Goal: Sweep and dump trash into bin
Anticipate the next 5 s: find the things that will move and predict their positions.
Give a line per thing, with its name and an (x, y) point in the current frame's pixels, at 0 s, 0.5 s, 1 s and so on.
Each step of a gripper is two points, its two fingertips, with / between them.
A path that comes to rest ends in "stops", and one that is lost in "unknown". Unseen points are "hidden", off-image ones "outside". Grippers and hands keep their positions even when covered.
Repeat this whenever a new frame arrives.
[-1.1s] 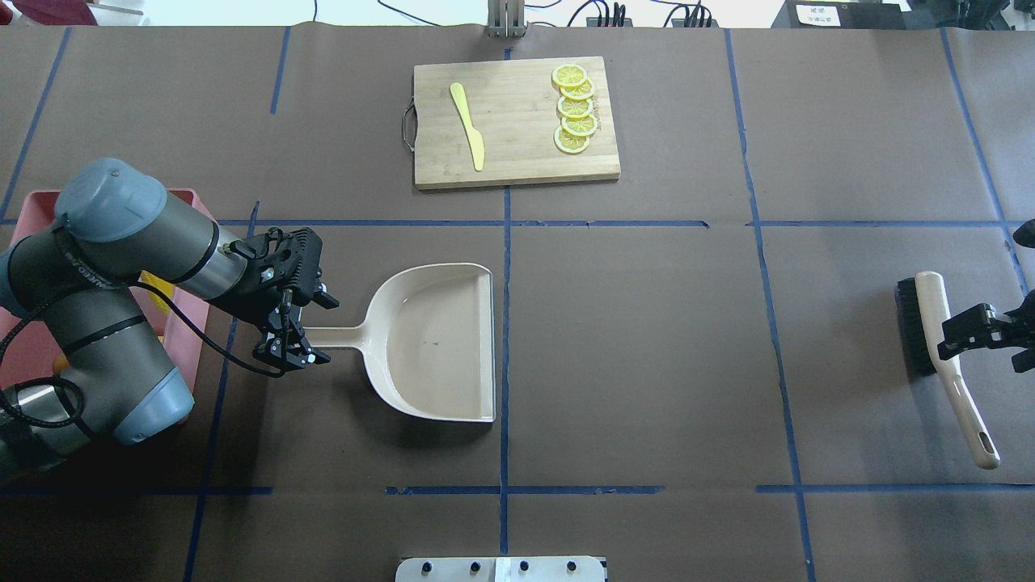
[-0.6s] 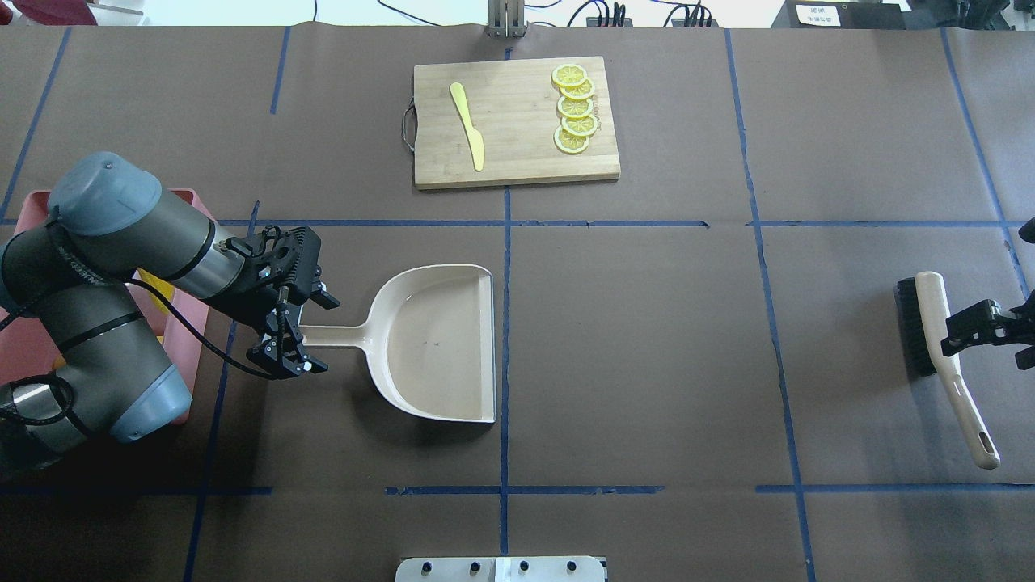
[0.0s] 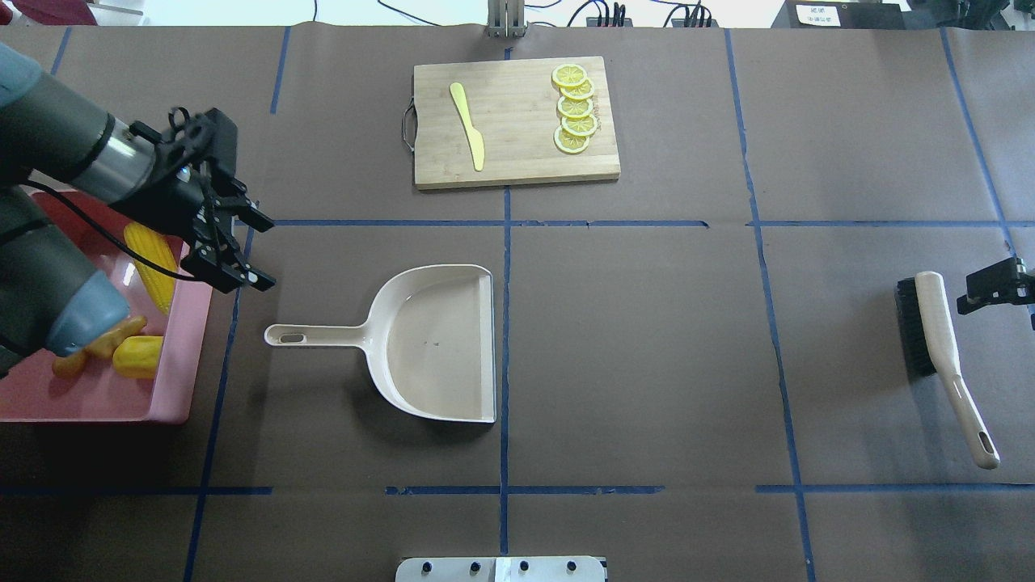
robot's left gripper: (272, 233)/(273, 287) (113, 156)/(144, 189) outside/(27, 163) outside outside outside outside outside outside stops
robot's right gripper: (959, 308)/(1028, 323) (977, 259)/outside (990, 232)/outside outside outside outside outside outside outside outside outside

